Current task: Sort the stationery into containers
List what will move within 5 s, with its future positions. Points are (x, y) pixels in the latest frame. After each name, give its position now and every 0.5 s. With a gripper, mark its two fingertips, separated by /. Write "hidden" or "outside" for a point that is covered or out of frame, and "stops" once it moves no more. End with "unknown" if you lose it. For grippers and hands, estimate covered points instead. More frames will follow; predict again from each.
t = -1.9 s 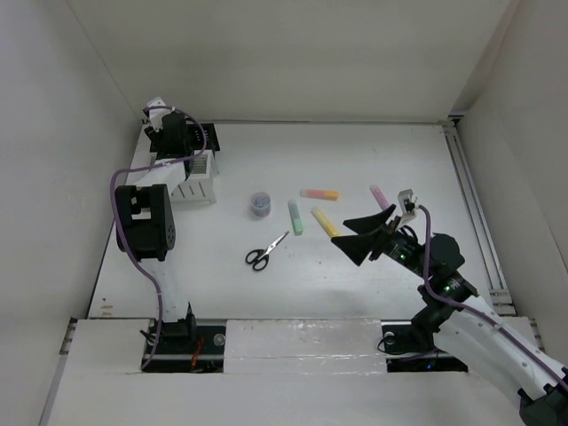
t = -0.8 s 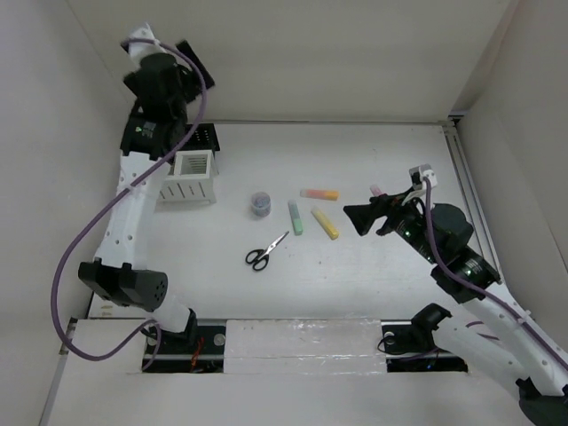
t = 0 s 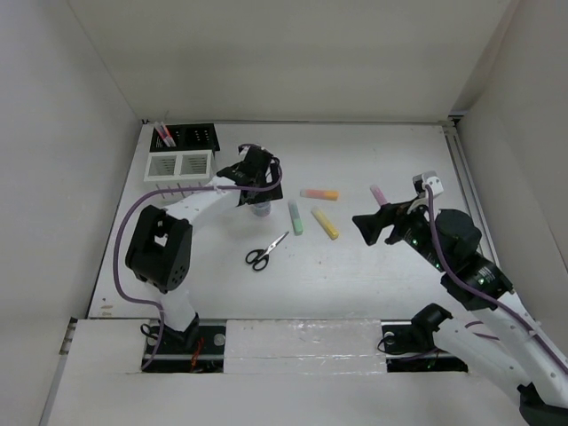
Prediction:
robot's left gripper: (245, 200)/(275, 196) (248, 204)/(276, 199) (251, 208)/(272, 204) (255, 176)/(271, 173) (176, 108)/(192, 99) (188, 117)/(204, 111) (191, 130)/(206, 124) (190, 136)/(206, 131) (181, 135)/(209, 124) (165, 87)/(200, 70) (244, 178)/(275, 169)
robot's right gripper: (353, 216)/(380, 206) (350, 220)/(376, 210) (351, 221)/(377, 211) (351, 221)/(378, 211) (351, 222)/(377, 211) (350, 225)/(376, 215) (349, 225)/(375, 215) (350, 225)/(376, 215) (350, 225)/(375, 215) (343, 225)/(369, 216) (374, 194)/(407, 193)

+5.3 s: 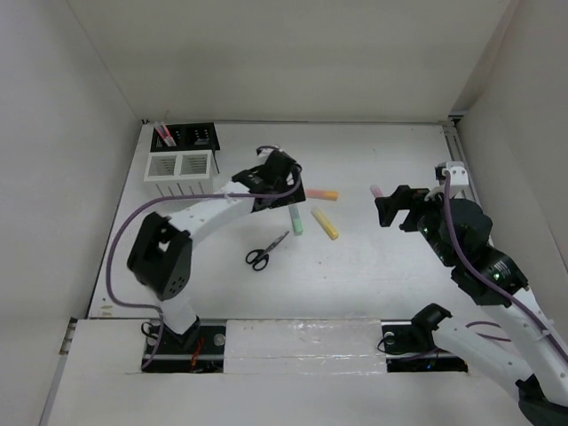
robot's left gripper: (269, 204)/(299, 198) (284, 215)/(312, 210) (283, 221)/(305, 217) (293, 217)/(297, 217) (258, 167)/(263, 165) (148, 128)/(152, 124) (138, 134)/(142, 131) (149, 150)/(153, 146) (153, 158)/(157, 155) (144, 159)/(165, 141) (210, 97)/(245, 90)
robot's right gripper: (377, 197)/(410, 196) (371, 204)/(403, 202) (367, 209)/(399, 205) (368, 209)/(399, 206) (366, 211)/(397, 206) (351, 218)/(377, 210) (343, 220)/(367, 210) (342, 221)/(366, 211) (341, 221)/(365, 211) (340, 222)/(363, 212) (357, 209)/(385, 202)

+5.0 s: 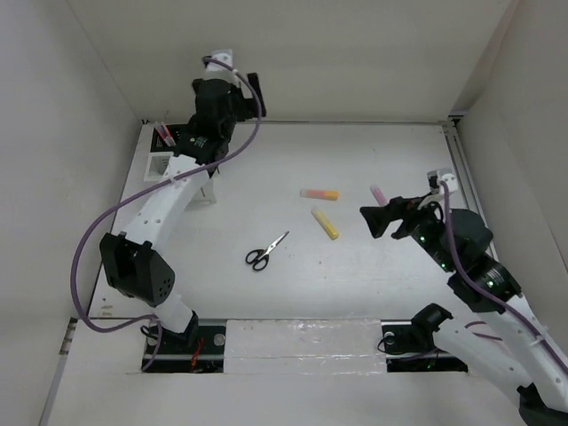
robot's left gripper: (222, 98)/(258, 94) (303, 161)/(322, 181) (313, 183)/(327, 203) (319, 190)/(331, 211) (325, 189)/(334, 203) (326, 192)/(328, 195) (283, 105)/(288, 106) (116, 117)/(121, 113) (148, 137)/(153, 134) (145, 139)/(149, 136) (148, 151)/(152, 148)
robot's right gripper: (362, 206)/(390, 199) (374, 213)/(402, 202) (367, 220)/(393, 207) (361, 222)/(387, 209) (360, 221)/(386, 208) (361, 221)/(387, 208) (362, 223)/(388, 210) (360, 223)/(385, 210) (350, 226)/(374, 214) stops

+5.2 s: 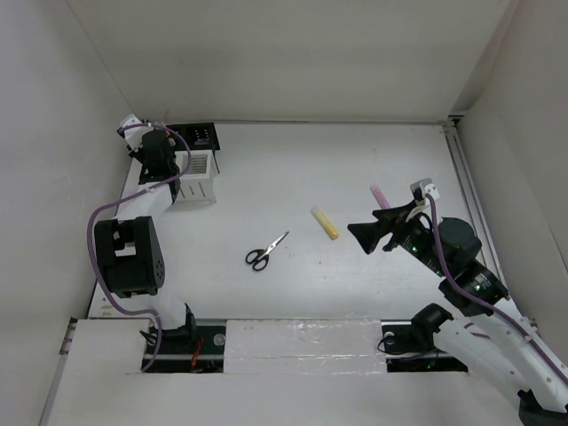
robot's left gripper: (148, 152)/(152, 148) (149, 152)/(154, 148) (147, 153)/(151, 150) (147, 154)/(151, 151) (147, 151)/(151, 148) (139, 143)/(143, 139) (145, 150)/(149, 147) (150, 154)/(154, 150) (148, 156)/(160, 147) (133, 125)/(162, 105) (218, 101)/(255, 96)

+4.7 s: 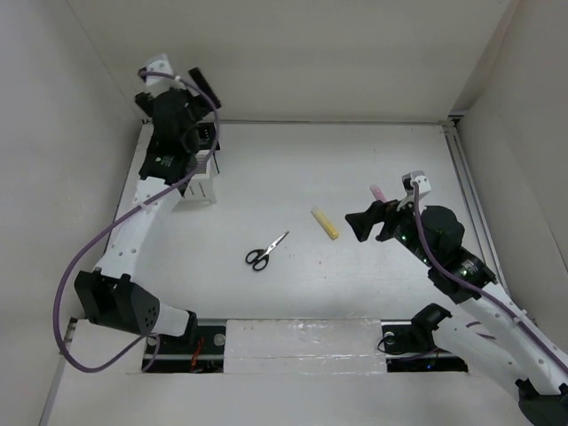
yellow highlighter: (325, 223) (325, 223) (325, 223) (325, 223) (325, 223) (325, 223) (323, 223) (306, 209) (288, 200) (272, 207) (263, 189)
robot's left gripper: (168, 100)/(204, 84) (236, 121)/(271, 119) (199, 157)/(236, 150) (194, 189)/(229, 184) (202, 188)/(237, 185) (203, 188)/(237, 185) (204, 188)/(238, 185) (225, 191)/(254, 186) (265, 194)/(283, 188) (271, 192)/(277, 190) (234, 145)/(237, 144)
robot's right gripper: (346, 215)/(372, 207) (344, 217)/(372, 212) (329, 228)/(356, 221) (317, 230)/(341, 221) (312, 219)/(336, 210) (321, 230)/(346, 221) (326, 232)/(334, 229) (322, 230)/(329, 228) (288, 213)/(294, 211) (273, 218)/(279, 215) (271, 214)/(297, 202)

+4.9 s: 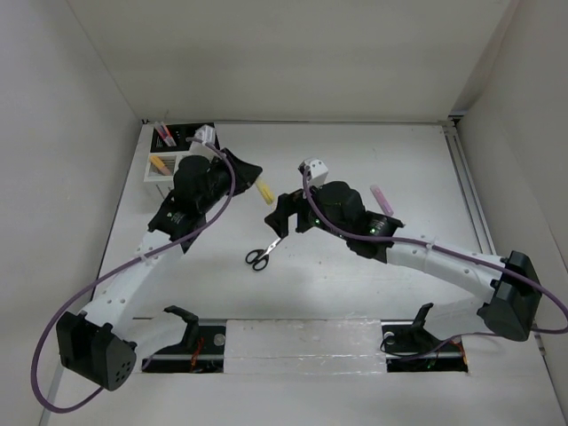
yellow highlighter: (263, 189) hidden hidden hidden hidden (169, 166) stops
pink highlighter: (382, 200) (382, 200) (382, 200) (382, 200) (382, 200) hidden (382, 200) (384, 200) (369, 194) (330, 186) (306, 182)
robot's left gripper: (256, 168)/(259, 167) (150, 123)/(153, 121) (135, 129)/(138, 127) (147, 144)/(150, 143) (132, 152)/(160, 135) (157, 115)/(186, 96) (250, 152)/(282, 144) (247, 160)/(279, 153) (251, 159)/(282, 152) (293, 177)/(313, 171) (302, 172)/(311, 170)
robot's right gripper: (266, 217)/(292, 204) (286, 229)/(311, 214) (290, 238)/(313, 222) (289, 239)/(312, 223) (289, 240)/(312, 224) (337, 188)/(366, 188) (371, 203)/(399, 206) (377, 209)/(397, 211) (378, 209)/(384, 209) (327, 187)/(332, 186) (298, 197)/(303, 194)

